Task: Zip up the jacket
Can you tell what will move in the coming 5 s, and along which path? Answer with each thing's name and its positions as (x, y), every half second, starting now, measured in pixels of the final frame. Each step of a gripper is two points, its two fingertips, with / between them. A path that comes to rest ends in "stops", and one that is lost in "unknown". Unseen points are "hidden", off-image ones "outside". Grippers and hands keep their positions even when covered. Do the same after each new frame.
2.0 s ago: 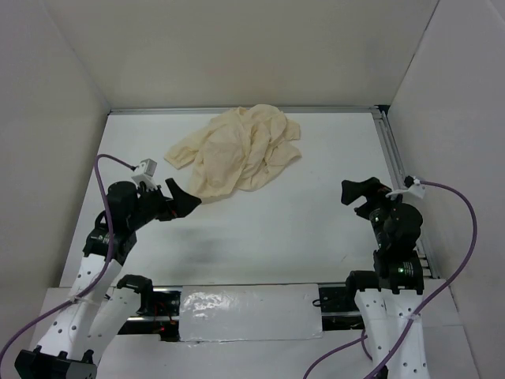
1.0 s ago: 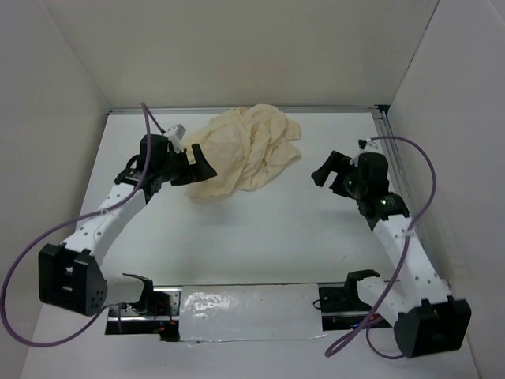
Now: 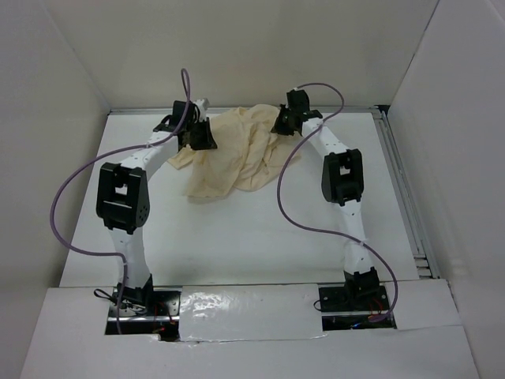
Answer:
cream hooded jacket: (236, 151) (244, 136) (264, 174) (259, 231) (257, 246) (257, 246) (257, 246) (257, 241) (256, 231) stops
robot's left gripper: (216, 146)/(216, 146) (188, 116)/(188, 116) (134, 84)/(134, 84) (194, 153)/(196, 152) (181, 159)/(204, 150) (214, 190)/(236, 185) (231, 182)/(232, 181) (215, 160)/(215, 160) (204, 141)/(204, 141) (187, 161)/(207, 151) (184, 242)/(205, 228)
robot's right gripper: (272, 132)/(272, 132) (319, 86)/(319, 86) (424, 73)/(424, 73) (325, 172)/(340, 180) (303, 185)/(326, 195) (316, 220)/(336, 237) (317, 234)/(321, 238) (336, 194)/(336, 194) (349, 176)/(349, 176) (330, 158)/(351, 174) (289, 232)/(313, 240)

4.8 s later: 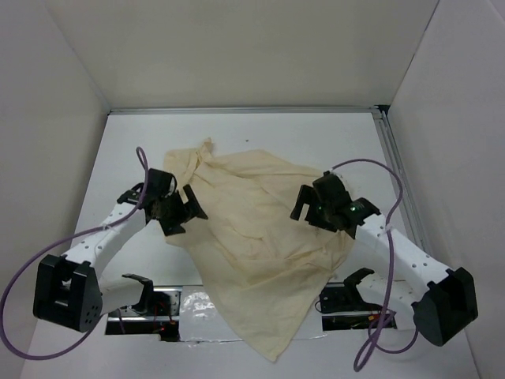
cream hooded jacket: (256, 232) (258, 226) (255, 196) (252, 185) (252, 185) (252, 182) (252, 169) (252, 167) (252, 167) (251, 165) (254, 176)
robot's left gripper: (185, 229)/(206, 216) (188, 224)/(208, 210) (187, 190)/(204, 175) (174, 197)/(191, 180) (174, 222)/(191, 205) (180, 205)/(180, 205) (188, 130)/(188, 130) (208, 146)/(227, 136) (246, 164)/(267, 159) (230, 184)/(249, 174) (214, 164)/(232, 157)
robot's right gripper: (292, 215)/(317, 223) (293, 224)/(313, 233) (293, 173)/(311, 181) (282, 202)/(309, 204) (270, 283)/(295, 271) (278, 274)/(278, 274) (291, 203)/(291, 203) (298, 182)/(319, 188) (297, 139)/(318, 147) (286, 163)/(306, 172) (282, 206)/(305, 214)

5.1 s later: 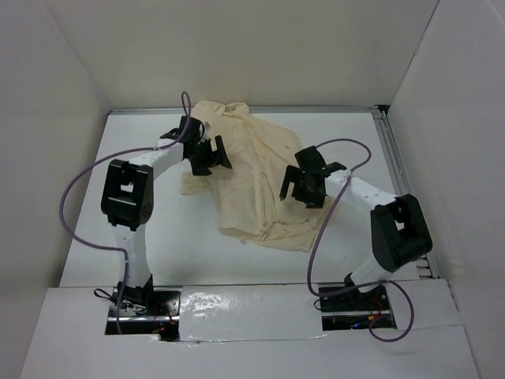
cream hooded jacket: (255, 180) (254, 184) (254, 183) (253, 182) (252, 180) (252, 184) (252, 184) (253, 184) (254, 189) stops
robot's left gripper: (211, 174)/(230, 166) (200, 193)/(220, 184) (213, 203)/(235, 197) (223, 219)/(245, 213) (213, 195)/(233, 186) (195, 211)/(217, 202) (189, 230)/(210, 219) (204, 233)/(204, 233) (204, 234)/(204, 234) (203, 236)/(203, 236) (199, 238)/(199, 238)
robot's right gripper: (282, 199)/(306, 206) (270, 208)/(293, 206) (280, 219)/(283, 218) (286, 227)/(286, 227) (293, 260)/(293, 260) (255, 205)/(280, 206) (230, 213)/(255, 209) (262, 215)/(286, 211) (248, 217)/(276, 213) (237, 229)/(262, 222) (289, 239)/(316, 239)

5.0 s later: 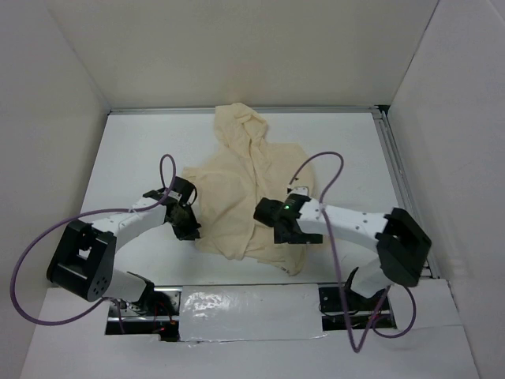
cream hooded jacket: (252, 192) (252, 192) (252, 192) (250, 173) (247, 164) (245, 162) stops
robot's left gripper: (199, 238)/(199, 238) (195, 243)/(219, 234) (216, 238)/(241, 238) (226, 220)/(247, 216) (219, 212)/(240, 209) (212, 216)/(234, 213) (212, 216)/(234, 213) (210, 218)/(233, 214) (215, 209)/(238, 209) (236, 190)/(255, 191) (259, 196)/(272, 197)
robot's right gripper: (289, 239)/(316, 239) (251, 233)/(278, 231) (269, 247)/(294, 251) (265, 217)/(289, 223) (268, 212)/(293, 213) (278, 223)/(298, 224) (280, 222)/(291, 223) (281, 222)/(281, 222) (279, 199)/(279, 199) (276, 186)/(276, 186) (277, 180)/(277, 180)

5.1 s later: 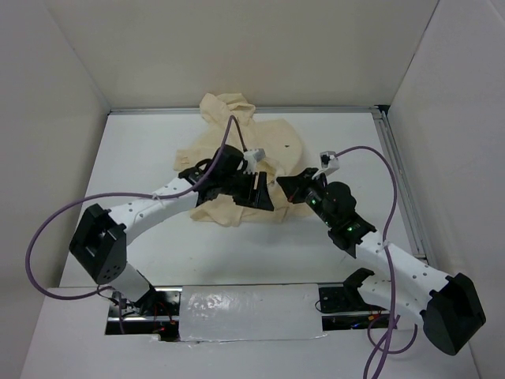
cream hooded jacket: (242, 164) (241, 166) (242, 166) (242, 166) (242, 165) (243, 165) (244, 166) (245, 168) (246, 171) (248, 173) (245, 174)
robot's left gripper: (261, 205)/(273, 207) (237, 203)/(259, 206) (222, 206)/(245, 209) (213, 224)/(233, 226) (217, 222)/(235, 223) (233, 223)/(235, 223) (237, 215)/(239, 215) (250, 193)/(252, 193) (258, 188)/(260, 188) (249, 193)/(250, 193) (245, 213)/(247, 213)
robot's right gripper: (278, 177)/(278, 177) (285, 176)/(285, 176) (287, 187)/(287, 187) (288, 191)/(288, 191) (290, 194)/(290, 194) (294, 194)/(294, 194) (287, 200)/(287, 200) (269, 197)/(269, 197) (254, 188)/(254, 188) (266, 185)/(266, 185) (275, 206)/(275, 206)

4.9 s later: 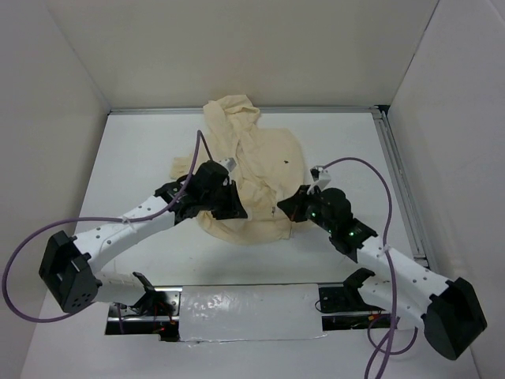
robot's left gripper: (245, 215)/(246, 215) (250, 201)/(251, 201) (253, 201)/(254, 201) stops
robot's right gripper: (278, 203)/(278, 203) (269, 208)/(269, 208) (268, 205)/(268, 205) stops

